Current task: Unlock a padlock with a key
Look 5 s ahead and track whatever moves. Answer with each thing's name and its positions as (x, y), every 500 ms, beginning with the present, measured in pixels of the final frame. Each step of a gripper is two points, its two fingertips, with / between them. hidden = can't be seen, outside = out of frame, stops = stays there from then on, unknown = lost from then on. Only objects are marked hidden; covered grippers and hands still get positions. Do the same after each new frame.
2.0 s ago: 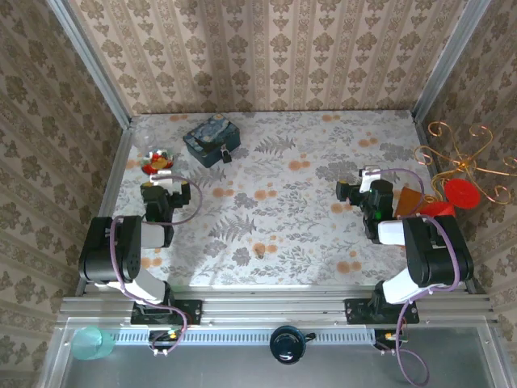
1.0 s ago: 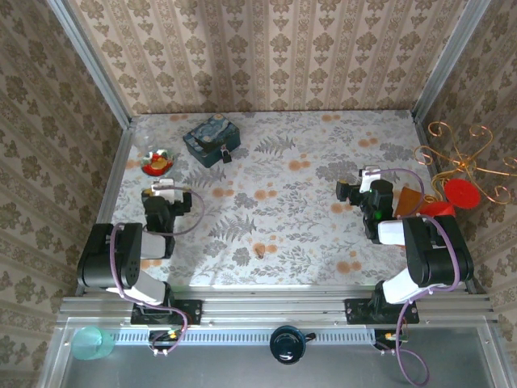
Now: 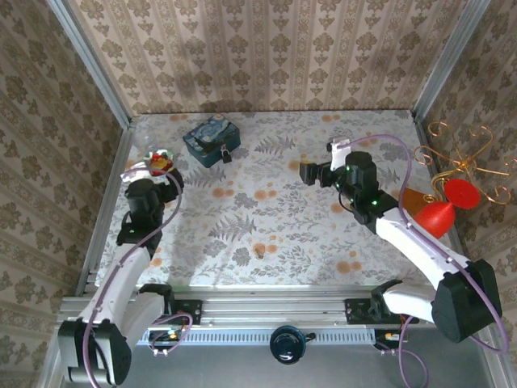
robot's left gripper: (141, 182)/(169, 169) (154, 201)/(177, 188) (182, 214)/(206, 208) (192, 214)/(217, 211) (191, 213)/(216, 210) stops
robot's right gripper: (305, 160)/(333, 153) (290, 163)/(318, 162) (261, 203)/(290, 194) (270, 230)/(295, 224) (264, 255)/(280, 252) (248, 255)/(260, 252) (250, 261)/(261, 256) (256, 259)/(266, 255) (259, 256)/(271, 252) stops

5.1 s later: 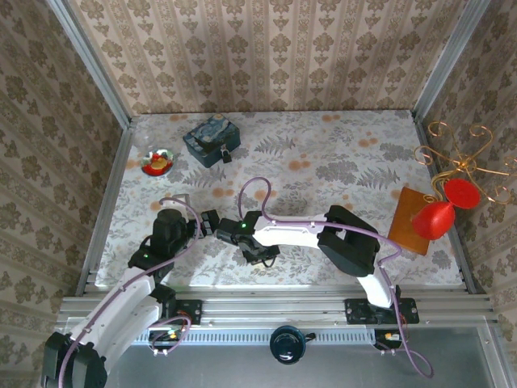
robot's left gripper: (186, 214)/(212, 210) (187, 214)/(213, 210) (186, 214)/(212, 209) (185, 213)/(211, 209) (185, 213)/(211, 208) (190, 215)/(214, 208) (205, 206)/(222, 196) (230, 191)/(250, 204) (244, 178)/(256, 190) (247, 181)/(251, 185) (245, 180)/(249, 184)
robot's right gripper: (262, 255)/(268, 253) (264, 251)/(269, 249) (258, 235)/(269, 231) (255, 237)/(265, 232) (257, 234)/(259, 233) (251, 230)/(252, 229) (241, 211)/(242, 211) (249, 180)/(249, 180) (248, 181)/(249, 181) (245, 182)/(246, 182) (243, 178)/(244, 178)

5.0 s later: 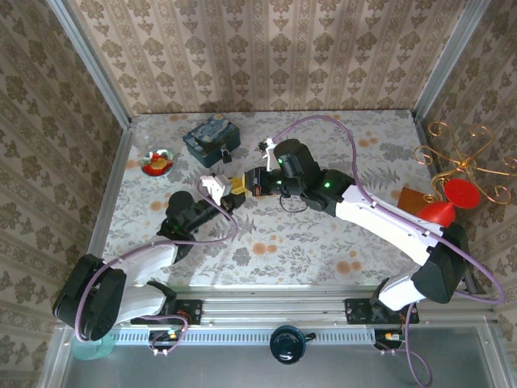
small metal key: (242, 183) (241, 185) (241, 184) (247, 177) (259, 197) (261, 203) (264, 209) (264, 211) stops
robot's left gripper: (245, 180)/(249, 184) (247, 180)/(249, 183) (245, 181)/(246, 181) (245, 171)/(245, 171) (259, 200)/(259, 200) (262, 210)/(263, 211) (263, 212)/(263, 212) (263, 214)/(263, 214) (263, 216)/(263, 217) stops
robot's right gripper: (243, 178)/(244, 178) (242, 180)/(242, 180) (242, 178)/(242, 178) (267, 172)/(276, 170) (264, 196)/(271, 186) (264, 204)/(267, 198) (265, 207)/(265, 206) (265, 209)/(266, 206) (267, 210)/(267, 210) stops

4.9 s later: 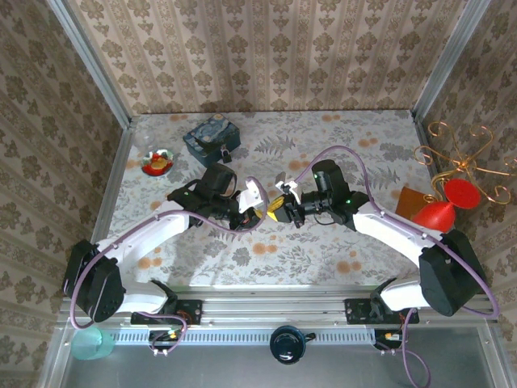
small metal key: (265, 213) (266, 213) (261, 197) (256, 177) (247, 173) (246, 172) (245, 170) (245, 168) (246, 168) (243, 165) (242, 164)
robot's left gripper: (265, 219)/(265, 219) (264, 219)/(265, 220) (237, 184)/(246, 193) (228, 167)/(233, 164) (240, 169)/(243, 163) (244, 169)/(247, 164) (246, 167)/(248, 164) (244, 164)/(244, 163) (237, 159)/(238, 159) (242, 158)/(243, 157) (243, 157)/(243, 156)
robot's right gripper: (267, 212)/(267, 210) (266, 213)/(266, 213) (272, 192)/(272, 192) (263, 176)/(263, 176) (254, 174)/(255, 174) (253, 175)/(253, 175) (252, 172)/(252, 172) (250, 171)/(252, 172) (254, 163)/(259, 167) (246, 165)/(248, 167) (245, 164)/(247, 165)

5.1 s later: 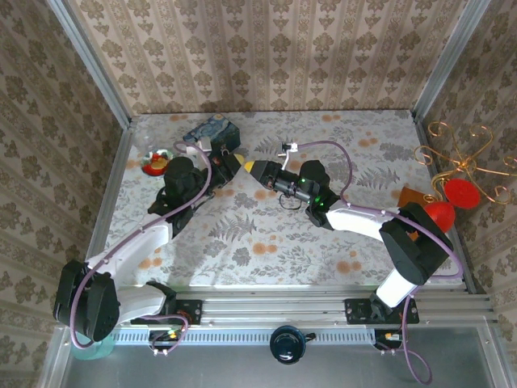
small metal key: (242, 164) (242, 163) (250, 166) (259, 173) (266, 179) (269, 183) (272, 186) (274, 188) (275, 188) stops
robot's left gripper: (242, 156)/(242, 156) (241, 154)/(241, 154) (211, 158)/(220, 152) (216, 164)/(230, 158) (219, 161)/(234, 157) (222, 157)/(234, 153) (224, 157)/(231, 154) (224, 163)/(230, 161) (227, 190)/(233, 189) (215, 167)/(226, 161) (220, 165)/(229, 158)
robot's right gripper: (246, 164)/(247, 165) (246, 163)/(247, 163) (255, 167)/(255, 167) (266, 175)/(266, 175) (271, 181)/(272, 181) (275, 189)/(276, 189) (277, 190)/(278, 189) (279, 190)/(280, 190) stops

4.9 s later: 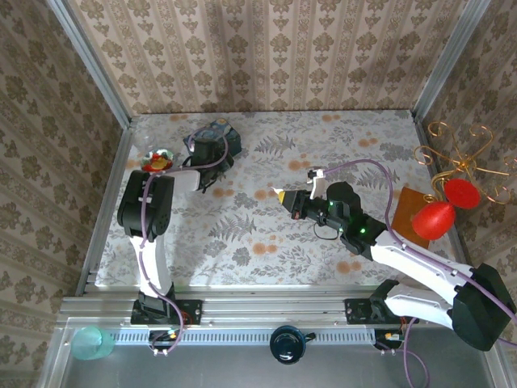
small metal key: (277, 191) (278, 192) (278, 196) (272, 201) (264, 204) (257, 204) (253, 202) (252, 200) stops
blue patterned tin box: (212, 143) (212, 142) (212, 144) (222, 161) (232, 169) (234, 171) stops
black padlock: hidden hidden hidden (236, 182) (241, 188) stops
robot's left gripper: (219, 164)/(229, 157) (224, 159)/(230, 154) (226, 160)/(228, 159) (237, 181)/(239, 179) (245, 187)/(246, 186) stops
robot's right gripper: (280, 193)/(281, 193) (280, 193)/(281, 193) (281, 196)/(282, 196) (276, 203)/(277, 203) (267, 208)/(267, 208) (257, 203)/(257, 203) (255, 201)/(255, 202) (254, 199)/(254, 200) stops

